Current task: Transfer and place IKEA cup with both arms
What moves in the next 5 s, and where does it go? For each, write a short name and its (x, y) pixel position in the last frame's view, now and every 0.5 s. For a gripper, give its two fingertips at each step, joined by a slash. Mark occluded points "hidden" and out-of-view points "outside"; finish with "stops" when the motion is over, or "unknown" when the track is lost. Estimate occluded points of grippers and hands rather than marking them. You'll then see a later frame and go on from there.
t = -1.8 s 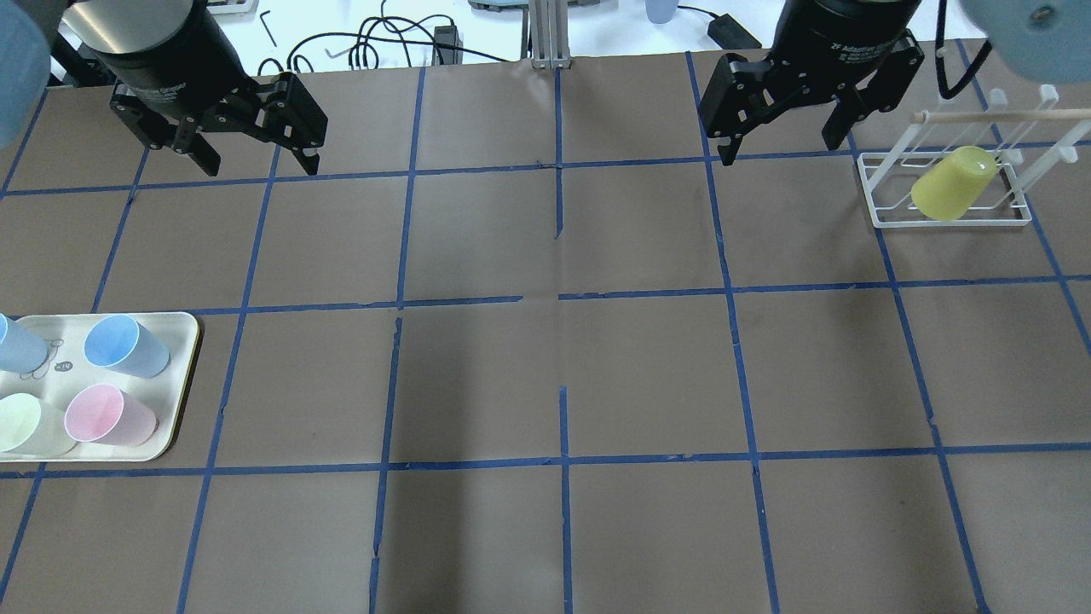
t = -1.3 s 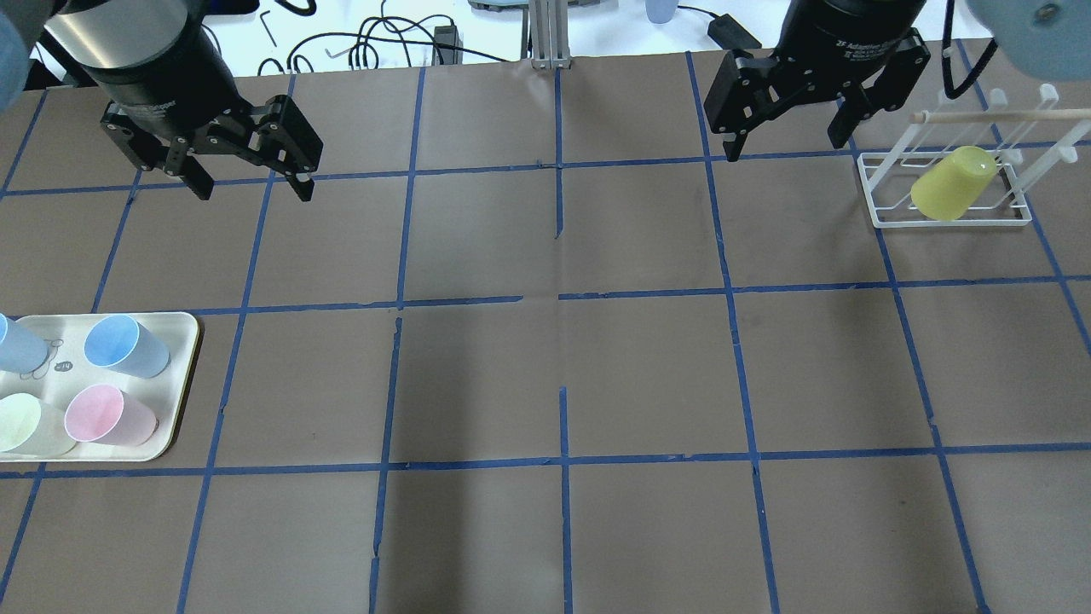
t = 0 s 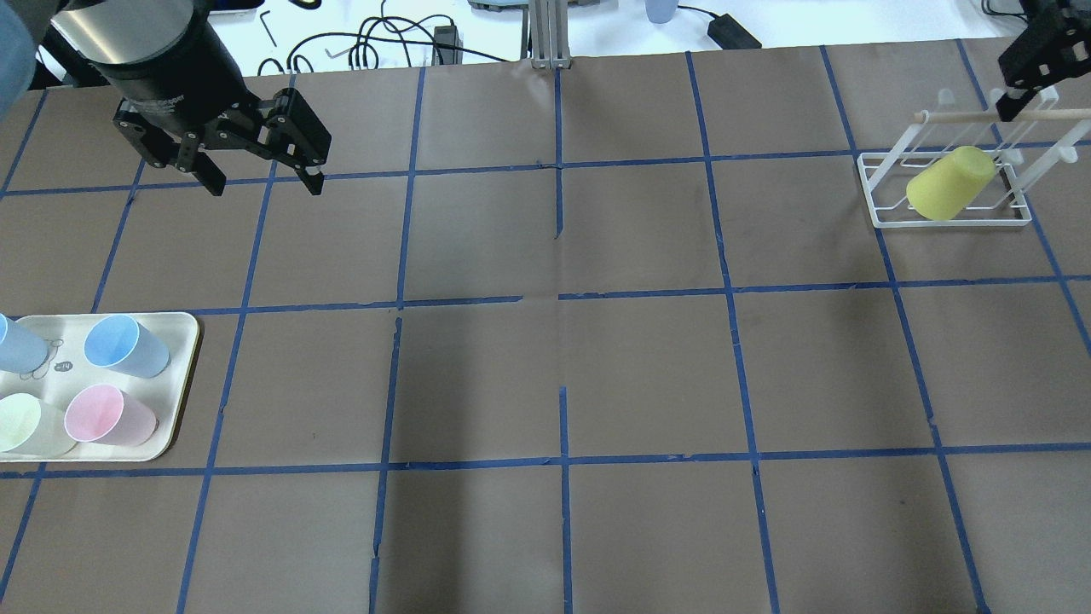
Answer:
yellow cup: (951, 182) (951, 182) (951, 182) (951, 182) (951, 182) (951, 182) (951, 183) (950, 184) (964, 179) (995, 168) (1025, 157)
robot's left gripper: (230, 190)/(319, 188) (282, 195)/(364, 183) (291, 202)/(372, 188) (302, 213)/(381, 198) (301, 203)/(380, 189) (300, 197)/(379, 183) (300, 199)/(379, 182) (290, 203)/(369, 184) (290, 207)/(369, 188) (302, 197)/(377, 170) (313, 190)/(386, 157)
robot's right gripper: (1005, 114)/outside (1017, 120)/outside (975, 139)/(1049, 137) (949, 157)/(1017, 155) (938, 163)/(1004, 161) (935, 166)/(999, 164) (929, 171)/(993, 169) (932, 175)/(982, 174) (937, 172)/(983, 170) (958, 159)/(1006, 157) (1007, 146)/(1062, 144)

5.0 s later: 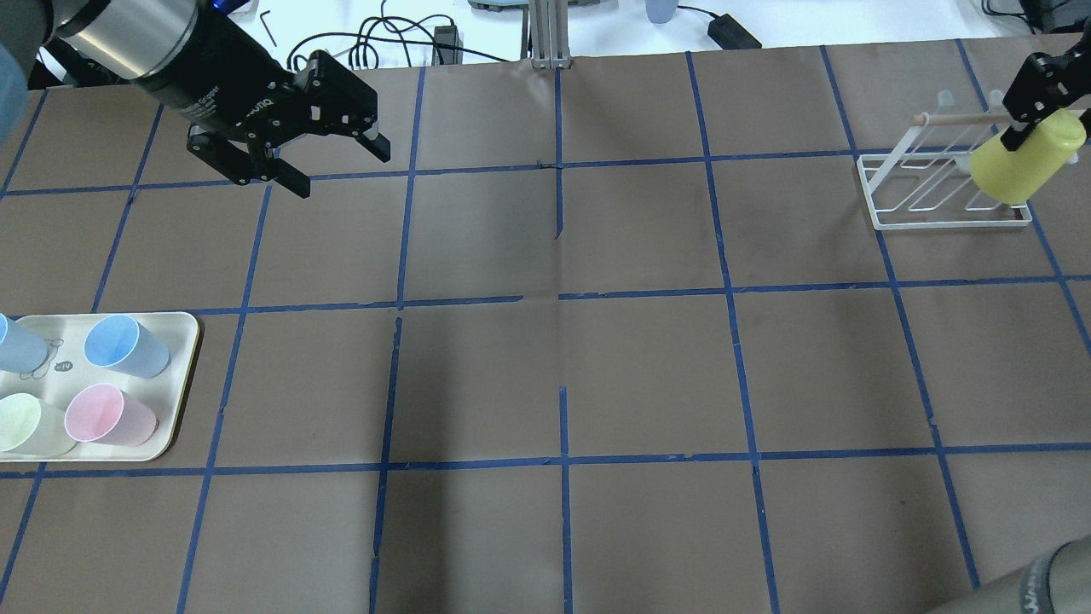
yellow cup: (1026, 157) (1005, 162) (900, 151) (837, 105) (757, 83) (690, 93) (667, 103) (660, 108) (648, 112) stops
robot's left gripper: (314, 190)/(387, 156) (363, 164)/(425, 108) (440, 134)/(472, 46) (510, 169)/(510, 96) (555, 179)/(553, 113) (601, 180)/(588, 108) (601, 171)/(585, 99) (600, 161)/(586, 94) (627, 175)/(617, 110) (645, 176)/(639, 126) (648, 166)/(644, 132)
robot's right gripper: (1008, 146)/(1064, 144) (997, 148)/(1051, 154) (898, 124)/(932, 156) (837, 62)/(852, 128) (766, 30)/(774, 112) (691, 44)/(702, 125) (678, 59)/(690, 139) (673, 61)/(685, 140) (654, 68)/(668, 146) stops

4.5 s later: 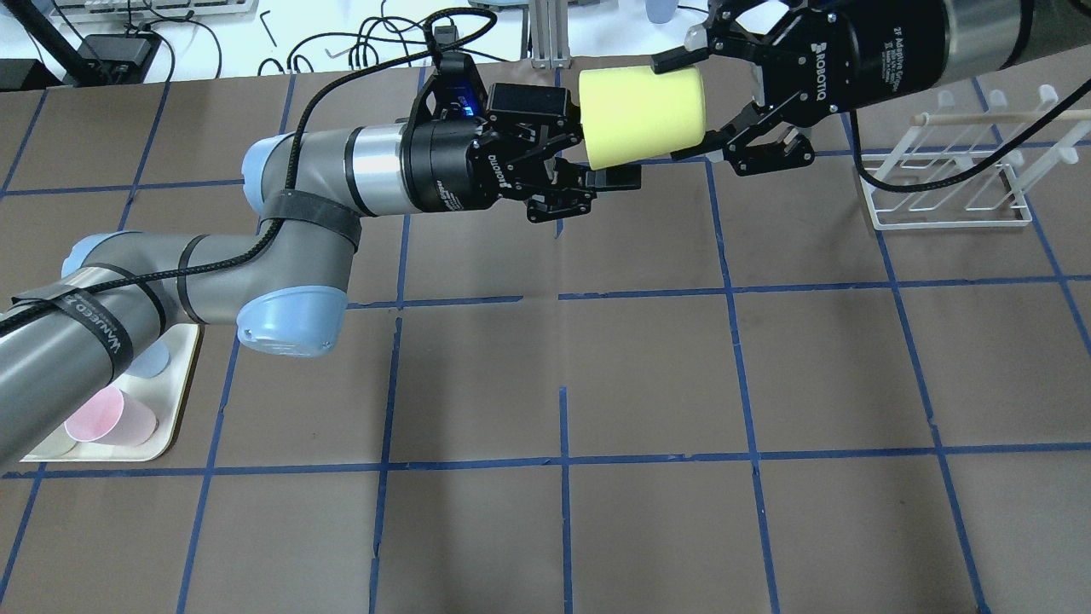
yellow cup: (641, 114) (641, 114) (641, 114) (641, 112) (631, 108) (604, 99) (562, 115) (500, 140) (386, 179) (272, 219) (121, 257)
robot's left gripper: (644, 177)/(638, 125) (648, 167)/(644, 131) (646, 150)/(645, 143) (642, 144)/(641, 138) (638, 141)/(638, 138) (601, 132)/(601, 129) (554, 140)/(555, 137) (488, 158)/(490, 156) (403, 200)/(406, 199) (266, 230)/(269, 229) (69, 261)/(72, 261)
robot's right gripper: (651, 69)/(666, 147) (652, 69)/(667, 146) (652, 68)/(666, 146) (658, 53)/(678, 159) (662, 46)/(682, 157) (720, 22)/(736, 133) (777, 91)/(822, 168) (758, 164)/(839, 202) (754, 215)/(847, 229) (779, 202)/(877, 208) (745, 168)/(840, 168)

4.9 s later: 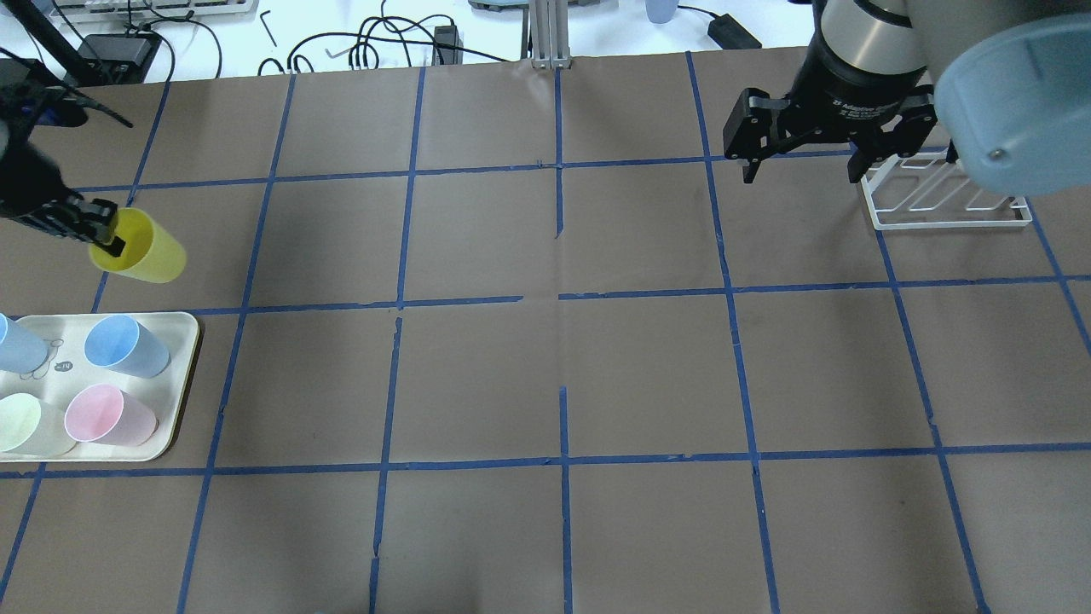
yellow cup: (138, 246) (69, 290) (26, 326) (36, 337) (46, 339) stops
robot's left gripper: (117, 250)/(120, 250) outside/(1, 300) (3, 325)/(5, 326) (19, 337)/(21, 337) (18, 333)/(39, 341) outside/(38, 335) outside/(28, 302) (47, 213)/(109, 221) (177, 188)/(260, 189) (219, 208)/(310, 206) (204, 197)/(296, 192)
robot's right gripper: (751, 174)/(847, 175) (736, 151)/(830, 154) (738, 161)/(832, 160) stops

